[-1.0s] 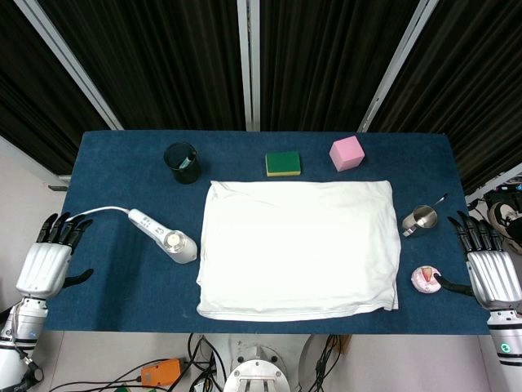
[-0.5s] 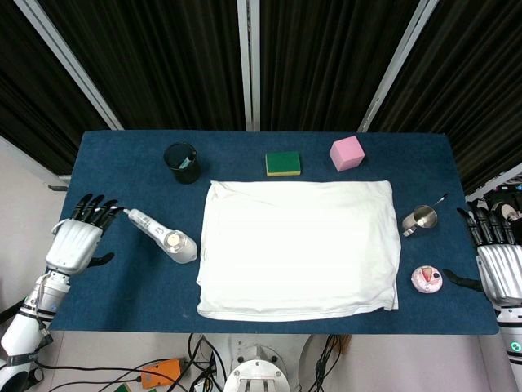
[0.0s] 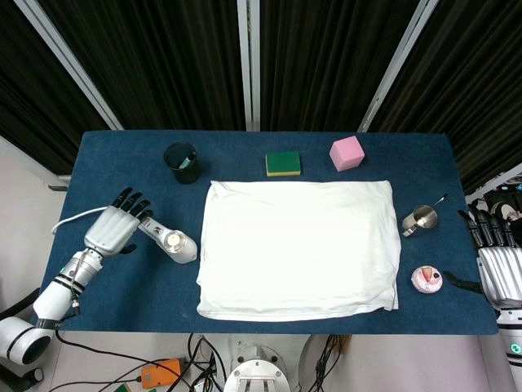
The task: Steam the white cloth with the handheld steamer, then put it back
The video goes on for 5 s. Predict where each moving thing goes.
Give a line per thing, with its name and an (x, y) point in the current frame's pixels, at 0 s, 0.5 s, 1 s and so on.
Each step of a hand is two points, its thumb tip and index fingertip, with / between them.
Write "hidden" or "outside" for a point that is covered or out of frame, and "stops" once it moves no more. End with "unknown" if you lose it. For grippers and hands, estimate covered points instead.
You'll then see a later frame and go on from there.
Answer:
white handheld steamer: (167, 238) (167, 238) (167, 238) (167, 239) (167, 241) (167, 246) (168, 248) (166, 236) (192, 235) (228, 241) (237, 238)
left robot hand: (135, 246)/(152, 212) (143, 247)/(160, 215) (147, 248)/(163, 218) (150, 249)/(164, 221) (151, 252)/(163, 227) (154, 256)/(164, 235) (155, 258)/(165, 238) (156, 249)/(159, 225) (183, 247)/(185, 222) (217, 251)/(223, 228) (226, 248)/(233, 227)
right robot hand: (444, 273)/(458, 211) (439, 274)/(454, 212) (435, 274)/(451, 214) (434, 274)/(448, 215) (434, 274)/(447, 215) (434, 274)/(447, 215) (433, 275)/(445, 215) (420, 280)/(423, 220) (407, 289)/(400, 231) (388, 298)/(371, 250) (373, 303)/(345, 266)

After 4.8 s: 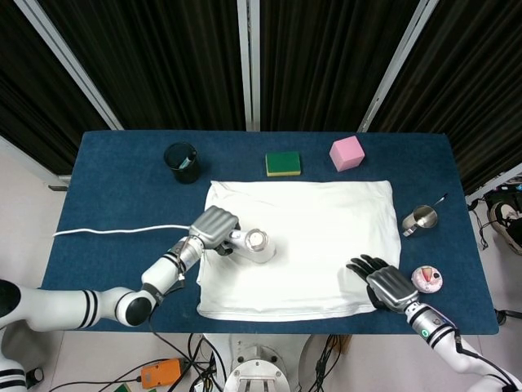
white handheld steamer: (241, 242) (231, 233) (220, 226) (222, 237) (219, 253) (196, 248) (224, 260) (230, 279) (199, 265) (175, 246) (157, 230)
left robot hand: (231, 252)/(237, 229) (219, 243)/(226, 222) (209, 237)/(215, 217) (211, 248)/(218, 229) (207, 263)/(216, 246) (185, 261)/(191, 240) (211, 269)/(219, 250) (217, 288)/(227, 272) (186, 275)/(193, 256) (168, 258)/(170, 236) (154, 244)/(152, 218)
right robot hand: (374, 303)/(346, 265) (372, 303)/(345, 266) (371, 303)/(344, 266) (370, 302)/(343, 265) (369, 301)/(342, 265) (369, 300)/(342, 263) (370, 301)/(344, 265) (370, 301)/(343, 264) (369, 300)/(343, 263) (373, 285)/(351, 254) (376, 274)/(358, 247)

